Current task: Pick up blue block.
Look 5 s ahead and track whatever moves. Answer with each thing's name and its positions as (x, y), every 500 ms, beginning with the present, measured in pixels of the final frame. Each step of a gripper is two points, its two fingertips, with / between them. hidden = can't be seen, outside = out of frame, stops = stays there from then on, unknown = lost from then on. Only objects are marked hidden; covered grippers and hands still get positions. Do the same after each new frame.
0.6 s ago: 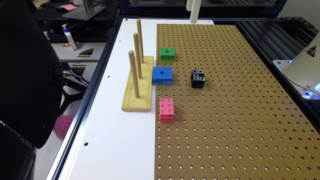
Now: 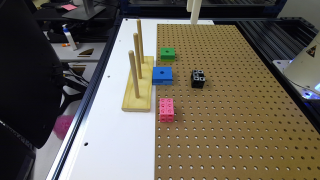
white robot gripper: (194, 24)/(190, 11) (188, 32)/(184, 18) (182, 40)/(178, 26) (175, 48)/(173, 33) (172, 62)/(170, 46) (170, 64)/(168, 48) (167, 75)/(166, 60) (165, 82)/(164, 66) (163, 82)/(162, 66) (162, 83)/(161, 67) (161, 86)/(161, 70)

